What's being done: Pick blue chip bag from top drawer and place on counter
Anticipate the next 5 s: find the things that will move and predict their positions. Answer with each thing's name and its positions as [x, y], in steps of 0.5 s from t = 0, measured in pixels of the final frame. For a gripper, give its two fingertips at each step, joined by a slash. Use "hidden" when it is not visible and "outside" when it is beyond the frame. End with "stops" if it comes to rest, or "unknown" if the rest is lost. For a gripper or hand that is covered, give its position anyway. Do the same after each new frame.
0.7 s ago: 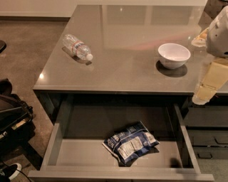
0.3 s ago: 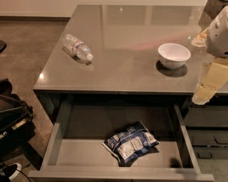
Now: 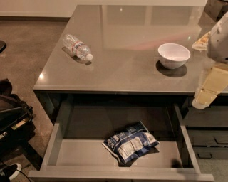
blue chip bag: [130, 143] [130, 143] [130, 143] [130, 143] [130, 143] [130, 143] [130, 143] [129, 143] [126, 143] [123, 143] [124, 142]
robot gripper: [198, 105]/[194, 47] [181, 132]/[182, 72] [170, 145]/[174, 87] [160, 150]/[169, 97] [151, 155]/[163, 107] [141, 152]/[154, 109] [136, 156]/[150, 116] [134, 158]/[148, 124] [132, 154]/[143, 128] [131, 148]/[138, 133] [132, 144]/[137, 134]

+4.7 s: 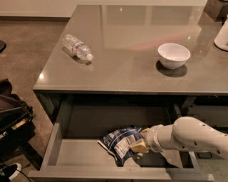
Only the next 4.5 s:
blue chip bag: [123, 144] [125, 141] [127, 139] [129, 128] [130, 102] [125, 74] [117, 61] [115, 58] [116, 62] [118, 66]
robot gripper: [130, 146]/[136, 136] [133, 143]/[138, 133] [135, 140]/[140, 131] [138, 129]/[143, 119] [141, 102]/[146, 90] [137, 74]/[142, 62] [127, 60]/[132, 48] [124, 57]/[129, 45] [126, 62]/[131, 50] [127, 66]/[132, 56]

